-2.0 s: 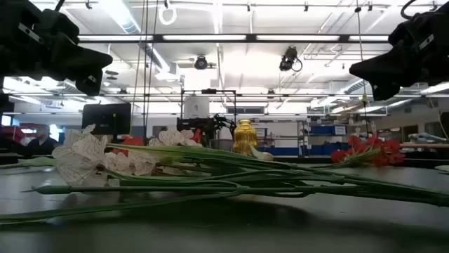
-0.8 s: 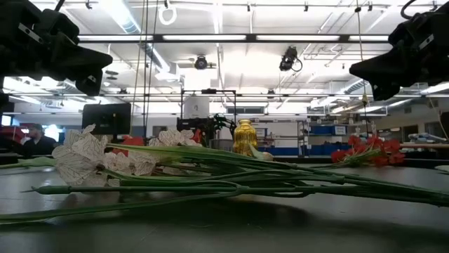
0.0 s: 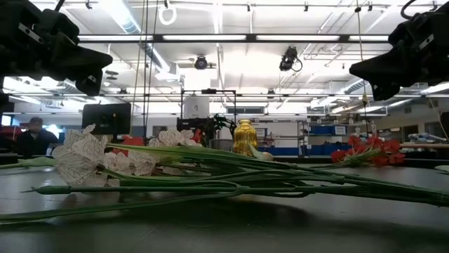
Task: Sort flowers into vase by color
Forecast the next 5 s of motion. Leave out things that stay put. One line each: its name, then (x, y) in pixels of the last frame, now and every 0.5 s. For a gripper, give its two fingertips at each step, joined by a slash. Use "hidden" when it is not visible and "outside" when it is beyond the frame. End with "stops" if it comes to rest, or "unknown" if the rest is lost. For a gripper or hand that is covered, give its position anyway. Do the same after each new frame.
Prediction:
robot's left gripper: (110, 59)/(109, 58) (111, 58)/(110, 57) (113, 43)/(112, 42) (125, 57)/(125, 56) (130, 70)/(130, 69) (138, 52)/(138, 50) (149, 39)/(152, 21) (165, 37)/(170, 18) (168, 44)/(173, 28) (165, 52)/(170, 38) (164, 53)/(169, 39)
robot's right gripper: (352, 69)/(350, 72) (352, 69)/(350, 72) (349, 36)/(348, 39) (346, 50)/(345, 54) (330, 61)/(330, 61) (311, 39)/(311, 43) (302, 49)/(303, 56) (288, 54)/(293, 71) (314, 102)/(333, 109) (330, 136)/(351, 138) (342, 155)/(362, 154)

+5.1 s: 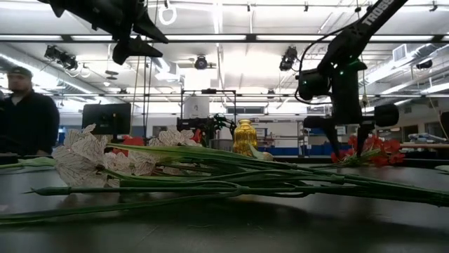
red flower sprig: (367, 153) (365, 153) (351, 152) (331, 135) (310, 80) (289, 25) hidden hidden hidden hidden hidden
robot's left gripper: (164, 54)/(169, 40) (163, 47)/(166, 35) (168, 24)/(170, 8) outside outside stops
robot's right gripper: (339, 156)/(359, 156) (343, 167)/(362, 166) (347, 166)/(350, 166) (322, 148)/(324, 148) (303, 103)/(304, 104) (288, 35)/(289, 36) outside outside outside outside outside

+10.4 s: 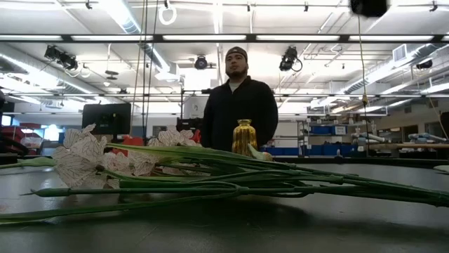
pale flower with light green stem: (443, 169) (443, 169) (443, 169) (443, 169) (443, 169) (440, 170) (425, 168) (402, 157) (374, 132) (357, 116) (351, 112)
robot's right gripper: outside (286, 83)/(303, 93) (340, 129)/(365, 129) (415, 145)/outside (443, 172)/outside (445, 176)/outside (442, 175)/(446, 175) (400, 155)/(402, 155) (352, 118)/(354, 119) (344, 108)/(346, 109) (337, 104)/(338, 105)

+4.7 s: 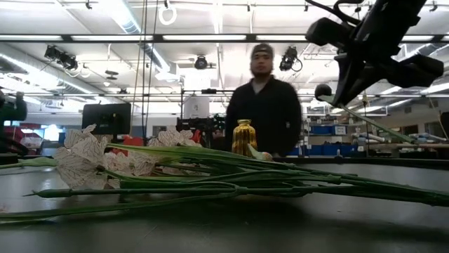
pale flower with light green stem: (354, 114) (348, 111) (321, 72) hidden hidden hidden hidden hidden hidden hidden hidden
robot's right gripper: (339, 105)/(340, 106) (330, 101)/(332, 102) (312, 63)/(313, 64) outside outside outside outside outside outside outside outside

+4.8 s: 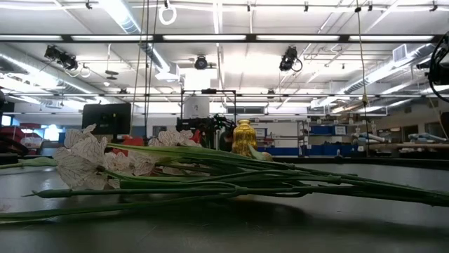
robot's left gripper: outside outside outside outside outside outside outside outside outside (146, 57)/(149, 46) (150, 104)/(144, 102)
robot's right gripper: outside outside outside/(423, 18) outside/(392, 13) outside outside/(296, 4) (287, 8)/(291, 23) (286, 11)/(291, 26) (285, 26)/(290, 39) (285, 29)/(289, 41) (279, 32)/(284, 45)

